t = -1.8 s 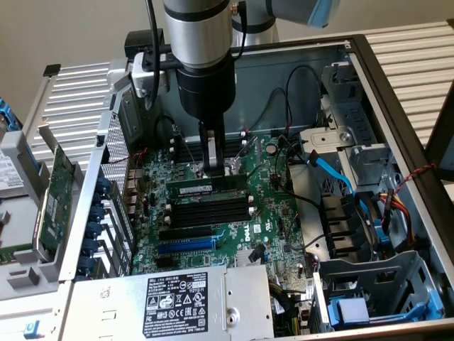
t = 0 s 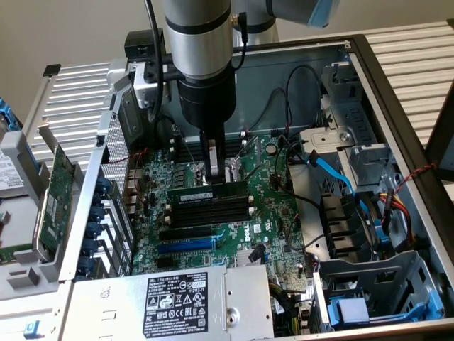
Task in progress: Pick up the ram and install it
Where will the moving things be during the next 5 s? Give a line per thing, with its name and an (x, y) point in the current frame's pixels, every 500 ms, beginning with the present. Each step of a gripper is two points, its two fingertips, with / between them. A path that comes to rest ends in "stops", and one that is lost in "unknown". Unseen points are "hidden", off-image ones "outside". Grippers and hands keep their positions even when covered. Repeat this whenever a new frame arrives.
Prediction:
green RAM stick: (208, 194) (208, 196) (208, 198) (209, 199) (209, 200) (209, 201) stops
black robot gripper: (220, 196)/(219, 193) (220, 199)/(219, 195) (220, 200)/(219, 196) (220, 201)/(220, 198) (221, 203)/(220, 199) (221, 203)/(220, 200) stops

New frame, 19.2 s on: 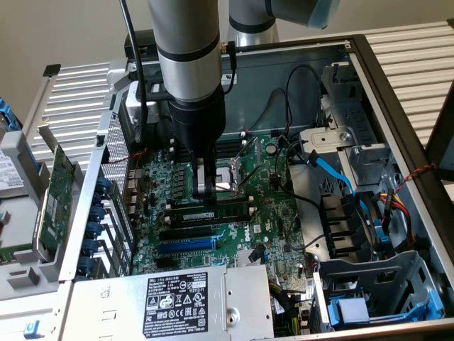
black robot gripper: (210, 207)/(209, 205) (210, 208)/(209, 205) (210, 208)/(209, 205) (210, 208)/(209, 205) (210, 208)/(209, 205) (210, 205)/(209, 202) (209, 202)/(209, 199) (209, 199)/(209, 196) (208, 193)/(208, 190) stops

